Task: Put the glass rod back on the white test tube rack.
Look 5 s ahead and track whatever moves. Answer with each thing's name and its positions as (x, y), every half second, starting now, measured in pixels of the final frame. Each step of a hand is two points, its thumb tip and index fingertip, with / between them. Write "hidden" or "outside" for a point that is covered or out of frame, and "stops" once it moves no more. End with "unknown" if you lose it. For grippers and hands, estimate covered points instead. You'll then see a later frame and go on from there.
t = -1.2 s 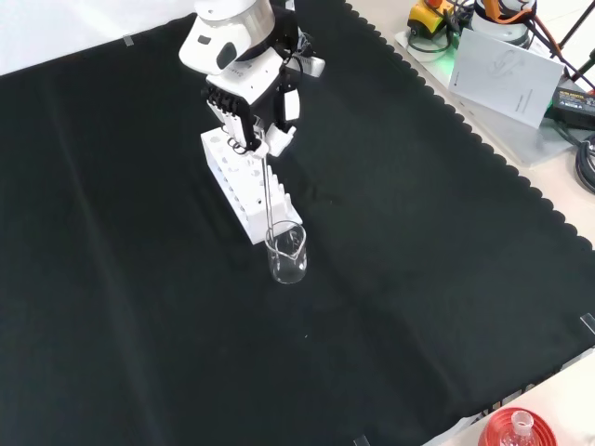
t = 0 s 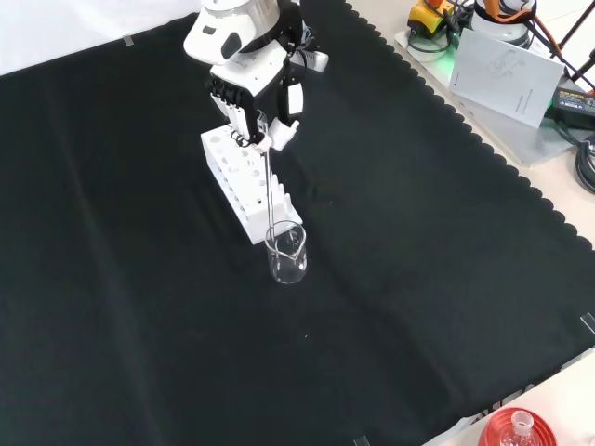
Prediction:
glass rod: (269, 186) (270, 171) (274, 160) (271, 145) (258, 124) (238, 102) (237, 100) (242, 109) (243, 113) (243, 116) (245, 119)
five-fingered robot hand: (276, 145)/(264, 148) (280, 126)/(266, 129) (287, 115)/(274, 117) (287, 98)/(273, 98) (274, 78)/(260, 77) (253, 57)/(238, 54) (250, 57)/(234, 54) (254, 67)/(238, 64) (254, 72)/(239, 70) (254, 75)/(238, 74) (255, 79)/(240, 78)

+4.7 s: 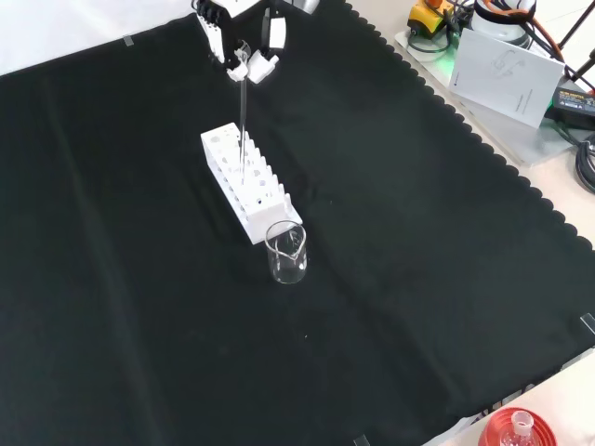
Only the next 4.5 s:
glass rod: (243, 116) (245, 120) (246, 125) (250, 135) (253, 146) (255, 154) (256, 162) (255, 166) (251, 171) (250, 169)
five-fingered robot hand: (255, 76)/(238, 74) (256, 80)/(241, 79) (258, 85)/(243, 84) (262, 98)/(248, 98) (267, 110)/(253, 111) (271, 121)/(257, 123) (274, 131)/(261, 133) (273, 136)/(261, 138) (269, 139)/(256, 141) (266, 136)/(253, 138)

